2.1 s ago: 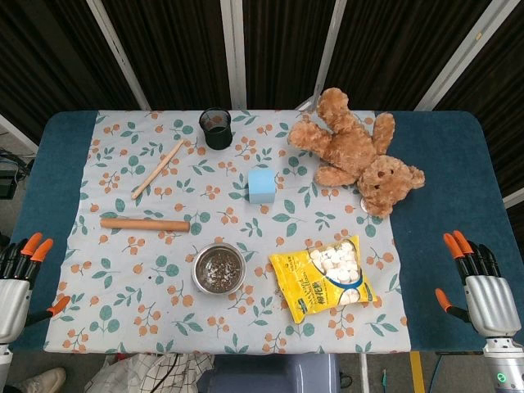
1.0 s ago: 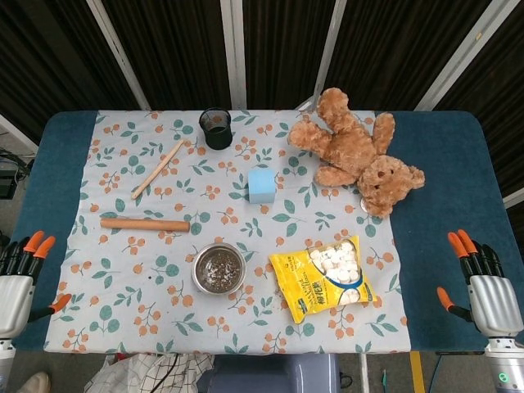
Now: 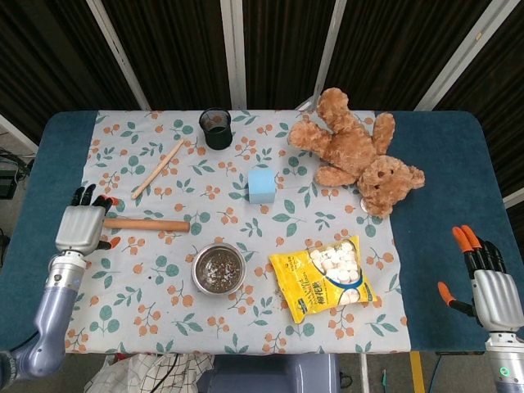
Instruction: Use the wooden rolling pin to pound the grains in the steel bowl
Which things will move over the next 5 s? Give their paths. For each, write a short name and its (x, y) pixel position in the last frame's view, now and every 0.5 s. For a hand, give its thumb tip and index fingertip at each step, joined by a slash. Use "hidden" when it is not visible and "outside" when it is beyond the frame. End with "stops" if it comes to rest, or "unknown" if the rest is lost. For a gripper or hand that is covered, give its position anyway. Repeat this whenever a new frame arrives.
wooden rolling pin: (145, 224) (145, 224) (145, 224) (145, 224) (145, 227) (146, 236) (152, 226) (171, 220) (204, 237) (224, 254) (227, 256)
left robot hand: (119, 239)/(117, 201) (138, 231)/(136, 208) (157, 229)/(157, 212) (172, 230)/(171, 216) (176, 230)/(175, 218) (178, 230)/(176, 218) (181, 221)/(178, 208) (191, 218)/(189, 204) (214, 241)/(214, 225) (231, 259)/(230, 242) (234, 258)/(232, 242)

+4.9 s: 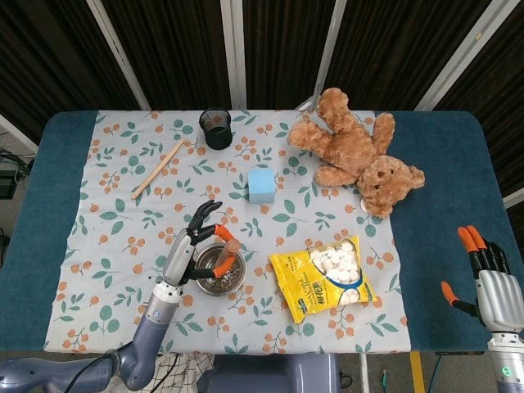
left robot hand: (233, 258)/(232, 242) (235, 258)/(234, 242) (235, 261)/(234, 245) (238, 261)/(238, 244) (237, 260)/(237, 244) (235, 262)/(235, 245) (235, 264)/(235, 246) (235, 264)/(235, 246) (230, 264)/(229, 248) stops

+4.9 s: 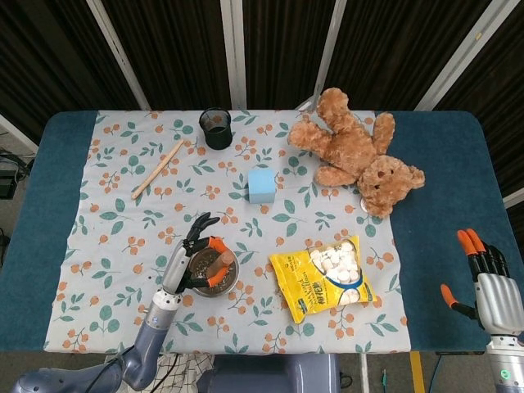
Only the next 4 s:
wooden rolling pin: (219, 264) (223, 258) (219, 247) (163, 214) (119, 220) (120, 226) (125, 229) stops
left robot hand: (227, 268)/(227, 252) (230, 264)/(229, 247) (228, 255)/(227, 238) (183, 221)/(182, 205) (149, 222)/(148, 209) (147, 232)/(150, 212) (143, 237)/(144, 196) (86, 279)/(72, 222) (54, 306)/(34, 250)

